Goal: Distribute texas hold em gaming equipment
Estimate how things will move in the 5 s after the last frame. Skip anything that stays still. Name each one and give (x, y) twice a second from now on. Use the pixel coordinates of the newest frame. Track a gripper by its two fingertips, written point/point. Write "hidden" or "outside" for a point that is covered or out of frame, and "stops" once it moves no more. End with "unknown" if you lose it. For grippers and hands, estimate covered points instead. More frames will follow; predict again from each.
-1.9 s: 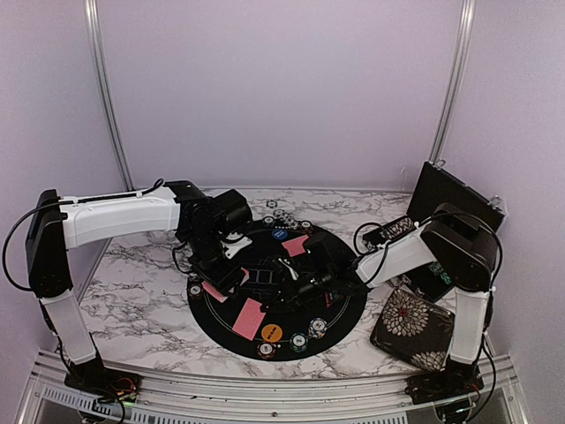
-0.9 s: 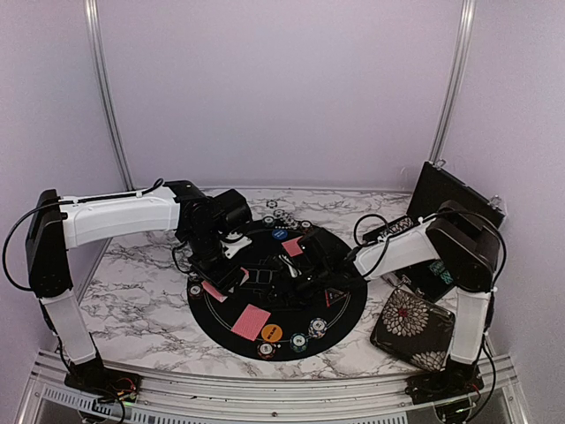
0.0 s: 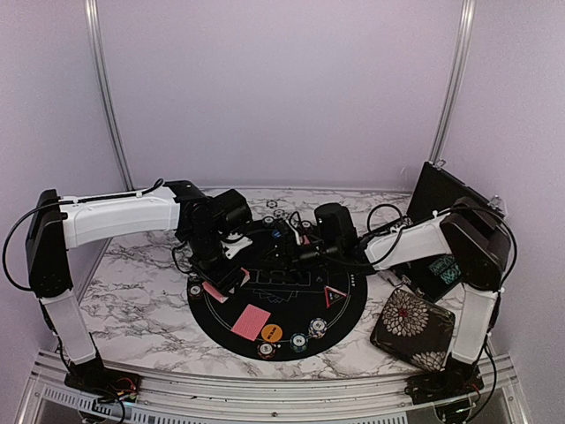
red-backed playing card: (231, 279) (231, 279) (231, 279) (231, 279) (233, 277) (233, 276) (235, 272) (237, 270) stops
right gripper: (256, 260)/(262, 273) (248, 262)/(254, 275) (241, 265)/(247, 278) (235, 269)/(241, 281) (235, 271)/(239, 280) (236, 272)/(238, 278) (242, 268)/(243, 272) (244, 264)/(246, 269) (247, 262)/(249, 268) stops

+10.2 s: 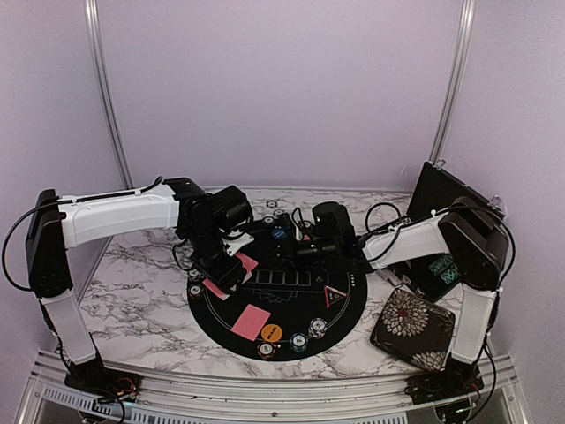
red-backed playing card: (242, 266) (242, 266) (242, 266) (242, 266) (235, 271) (216, 285) (212, 291) (211, 291) hidden hidden hidden
right gripper: (258, 256)/(263, 267) (261, 255)/(266, 266) (261, 254)/(266, 266) (258, 254)/(263, 266) (251, 257)/(256, 267) (243, 259)/(248, 268) (250, 260)/(254, 269) (257, 257)/(262, 267) (225, 289)/(231, 295) (211, 297)/(216, 302) (207, 293)/(211, 298)

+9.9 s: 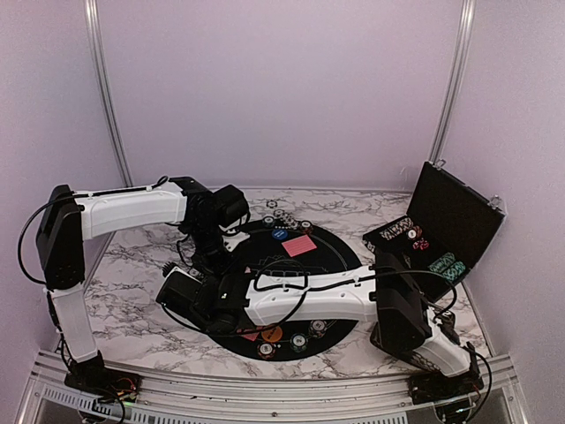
deck of red-backed cards: (226, 276) hidden hidden (225, 281) (228, 285) stops
left gripper: (233, 284)/(228, 276) (233, 285)/(228, 277) (232, 287)/(227, 278) (232, 289)/(227, 280) (235, 294)/(229, 286) stops
right gripper: (209, 291)/(214, 295) (212, 292)/(216, 297) (229, 286)/(235, 292) (260, 278)/(267, 284) (258, 271)/(264, 281) (251, 272)/(258, 285) (245, 273)/(252, 286) (240, 275)/(245, 287) (237, 277)/(241, 287) (238, 279)/(240, 284) (245, 273)/(247, 277)

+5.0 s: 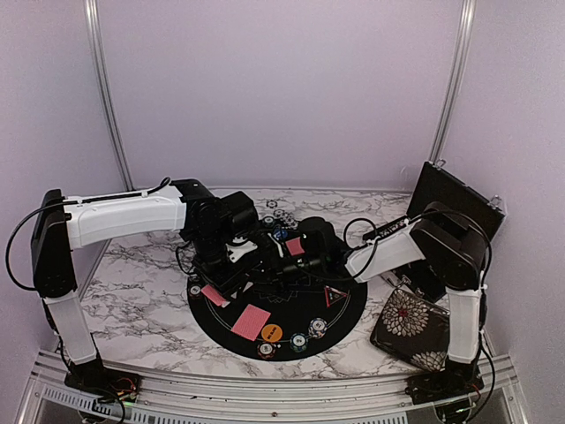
right gripper: (245, 273)/(247, 277) (247, 271)/(250, 276) (250, 269)/(252, 274) (252, 268)/(254, 272) (253, 268)/(257, 273) (254, 267)/(257, 273) (254, 267)/(258, 272) (254, 267)/(257, 272) (254, 267)/(256, 272) (256, 266)/(259, 271) (262, 265)/(265, 270)

